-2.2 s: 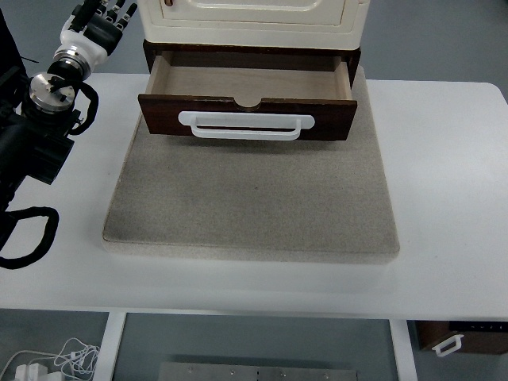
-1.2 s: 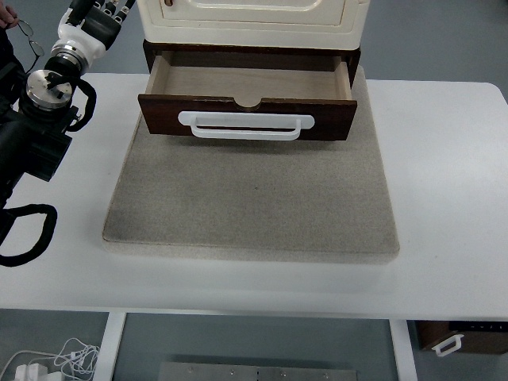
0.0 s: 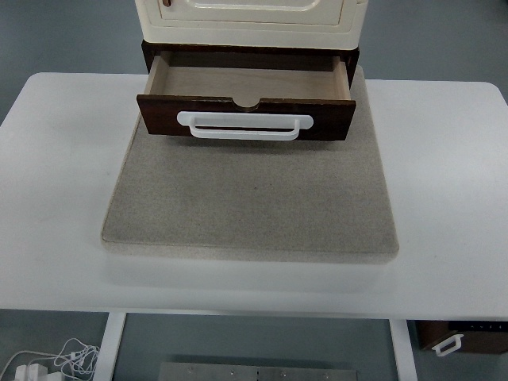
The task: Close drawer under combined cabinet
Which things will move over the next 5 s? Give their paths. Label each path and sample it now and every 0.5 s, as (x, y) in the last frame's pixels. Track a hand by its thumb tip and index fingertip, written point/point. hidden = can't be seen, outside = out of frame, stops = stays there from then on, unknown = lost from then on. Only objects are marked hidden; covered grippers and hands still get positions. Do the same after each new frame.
dark wooden drawer with white handle: (248, 98) (248, 98) (248, 98) (248, 98) (248, 98) (248, 98) (248, 98) (248, 96) (248, 91) (250, 84) (250, 78)
black and white robot hand: outside outside outside (367, 112)/(429, 2) (335, 172)/(392, 87) (294, 248)/(346, 193) (266, 252)/(313, 210) (245, 223)/(289, 184) (240, 202)/(279, 163) (245, 188)/(280, 149) (244, 173)/(275, 133)

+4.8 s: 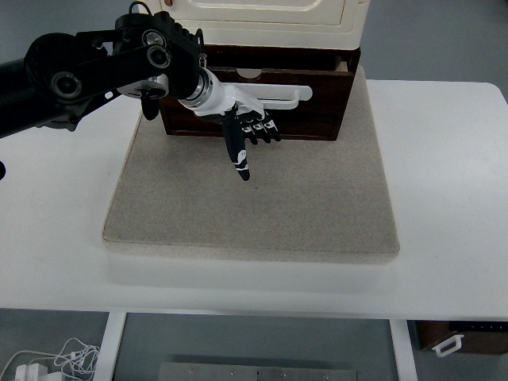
black and white robot hand: (246, 179)/(279, 140) (241, 164)/(270, 124) (239, 159)/(265, 118) (236, 154)/(261, 113) (267, 133)/(299, 84) (336, 83)/(382, 17) outside outside outside outside (61, 0)/(74, 0)

